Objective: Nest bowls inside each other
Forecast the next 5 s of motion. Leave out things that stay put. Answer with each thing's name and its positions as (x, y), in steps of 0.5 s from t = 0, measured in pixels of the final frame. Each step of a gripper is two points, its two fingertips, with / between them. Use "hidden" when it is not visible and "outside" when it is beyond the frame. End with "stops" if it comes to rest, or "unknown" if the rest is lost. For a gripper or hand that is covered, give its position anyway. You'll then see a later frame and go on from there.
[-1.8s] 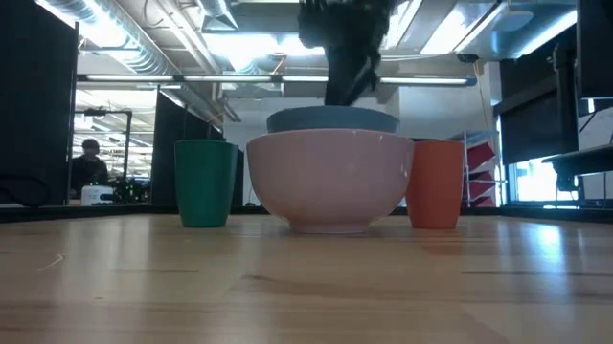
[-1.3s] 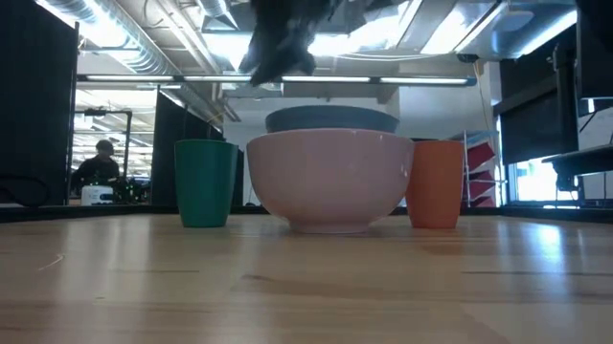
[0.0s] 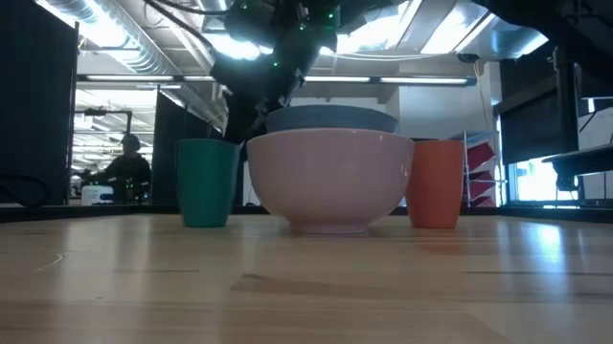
green cup: (208, 183) (205, 163) (250, 116) (349, 62) (415, 57) (431, 87) (443, 120) (463, 152) stops
orange cup: (434, 183) (434, 183) (434, 183) (434, 183) (434, 183) (435, 183) (442, 183) (464, 180) stops
robot's right gripper: (228, 150)/(240, 155) (226, 159)/(226, 159) (259, 105)/(259, 105) (348, 56)/(348, 56) (396, 57)/(396, 57) (427, 85)/(427, 85) (435, 119)/(435, 119) (451, 147)/(451, 147) (451, 147)/(451, 148) (445, 128)/(445, 132) (431, 50)/(430, 55)

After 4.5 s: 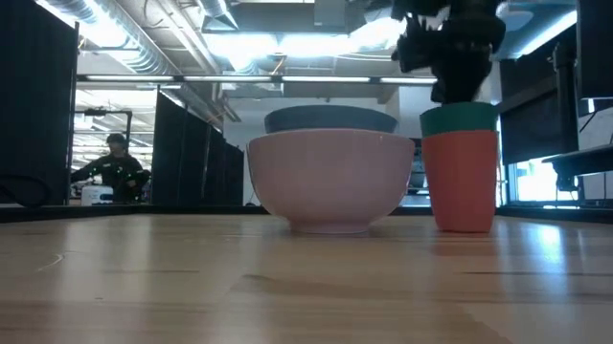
robot's left gripper: outside outside outside outside outside (132, 14)/(132, 14) (116, 35)/(116, 35) (127, 56)/(127, 56) (158, 86)/(158, 86) (161, 94)/(161, 94) (161, 94)/(161, 94)
robot's right gripper: (445, 128)/(445, 132) (431, 50)/(430, 55) outside outside outside (508, 3)/(508, 3) outside outside (475, 53)/(475, 53) (478, 88)/(478, 88) (478, 91)/(478, 91)

